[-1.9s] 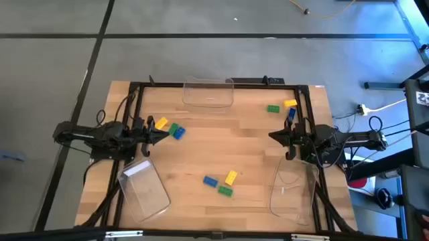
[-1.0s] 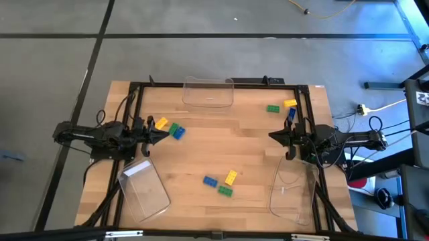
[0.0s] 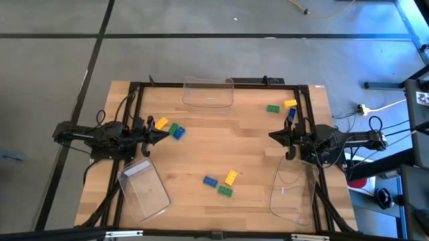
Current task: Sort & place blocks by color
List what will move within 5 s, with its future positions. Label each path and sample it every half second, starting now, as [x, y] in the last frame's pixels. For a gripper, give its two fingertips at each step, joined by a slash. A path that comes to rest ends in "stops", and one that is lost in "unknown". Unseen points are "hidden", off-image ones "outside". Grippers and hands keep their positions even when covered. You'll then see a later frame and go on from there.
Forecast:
robot's right gripper: [269, 135]/[269, 134] [269, 135]/[269, 134] [269, 135]/[269, 134] [296, 113]/[296, 113] [279, 99]/[282, 97] [280, 104]/[290, 103] [287, 113]/[297, 114] [288, 113]/[297, 116] [288, 112]/[297, 115] [284, 115]/[293, 118] [286, 116]/[291, 117]

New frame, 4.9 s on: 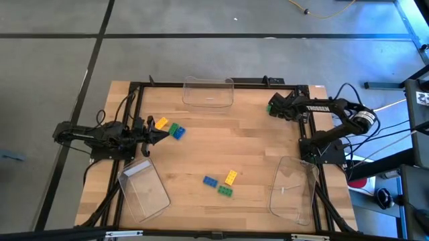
blue block: hidden hidden [253, 117] [251, 121] [249, 126] [247, 129] [242, 127] [223, 125] [217, 126] [208, 123] [196, 121]
robot's left gripper: [170, 134]/[170, 134] [170, 134]/[170, 134] [170, 134]/[170, 134] [170, 134]/[170, 134] [163, 121]/[163, 121] [175, 110]/[175, 114] [187, 108]/[188, 117] [215, 120]/[216, 131] [218, 118]/[219, 128] [218, 121]/[218, 126] [197, 117]/[198, 123]
robot's right gripper: [286, 116]/[291, 117] [283, 114]/[289, 115] [252, 125]/[253, 121] [250, 141]/[250, 136] [249, 139]/[249, 135] [248, 136]/[248, 132] [245, 134]/[244, 129] [220, 133]/[220, 127] [218, 133]/[217, 126] [218, 133]/[218, 126] [241, 127]/[245, 114]

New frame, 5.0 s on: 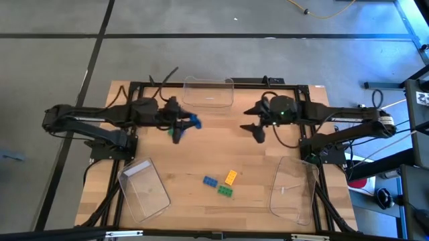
blue block: [196, 121] [155, 169] [141, 192] [144, 193] [146, 192] stops
robot's left gripper: [197, 117]/[198, 123] [160, 166]/[160, 171] [143, 186]/[146, 190] [148, 190]/[151, 195] [145, 188]/[151, 197] [168, 153]/[171, 159] [188, 100]/[191, 109] [193, 102]/[195, 110] [190, 106]/[194, 114] [161, 111]/[169, 115] [157, 122]/[164, 127]
robot's right gripper: [241, 127]/[245, 114] [250, 123]/[256, 111] [251, 123]/[256, 110] [251, 123]/[256, 110] [251, 122]/[256, 110] [250, 122]/[255, 109] [243, 122]/[246, 110] [241, 120]/[243, 107] stops

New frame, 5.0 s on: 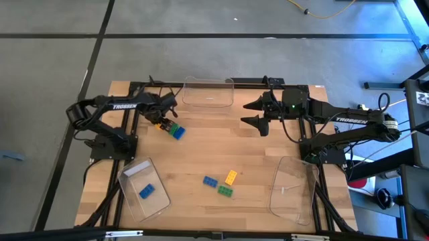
yellow block: [161, 123] hidden hidden [180, 92] [196, 111] [198, 109] [201, 94] [206, 79] hidden hidden [212, 101]
robot's left gripper: [157, 122]/[164, 127] [155, 126]/[161, 130] [163, 112]/[166, 115] [181, 92]/[183, 95] [200, 114]/[201, 119] [200, 114]/[201, 119] [200, 93]/[203, 96] [210, 85]/[214, 87] [213, 98]/[217, 99] [209, 99]/[215, 100] [210, 84]/[217, 87]

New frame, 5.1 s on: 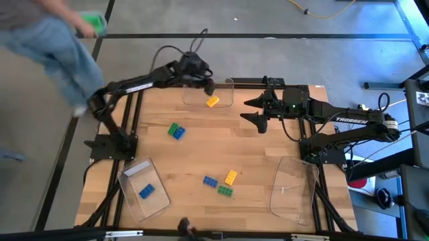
green block: hidden hidden hidden hidden hidden [273, 108] hidden hidden hidden hidden [253, 135]
robot's left gripper: [212, 82]/[218, 86] [203, 102]/[203, 110] [192, 102]/[192, 111] [192, 102]/[192, 111] [192, 102]/[192, 111] [192, 102]/[192, 111] [191, 100]/[191, 108] stops
robot's right gripper: [240, 115]/[244, 104] [240, 114]/[244, 103] [240, 114]/[244, 103] [240, 114]/[244, 103] [243, 106]/[251, 97] [265, 102]/[277, 100] [273, 110]/[274, 110] [274, 107]/[274, 107] [260, 117]/[260, 117] [246, 131]/[246, 131] [254, 136]/[253, 127]

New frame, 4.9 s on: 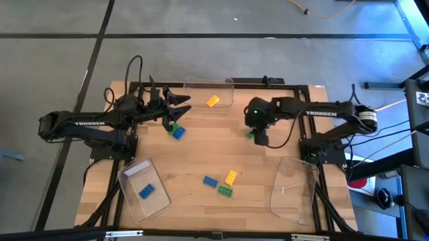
green block: [253, 135] hidden hidden hidden [243, 143] [265, 173] [286, 184] hidden hidden hidden [286, 189]
robot's right gripper: [251, 134]/[251, 128] [258, 141]/[252, 129] [256, 137]/[253, 131] [240, 135]/[241, 129] [238, 145]/[238, 139] [275, 186]/[274, 181] [294, 191]/[295, 186] [291, 190]/[294, 183] [293, 202]/[294, 189] [244, 134]/[253, 127] [270, 95]/[282, 96]

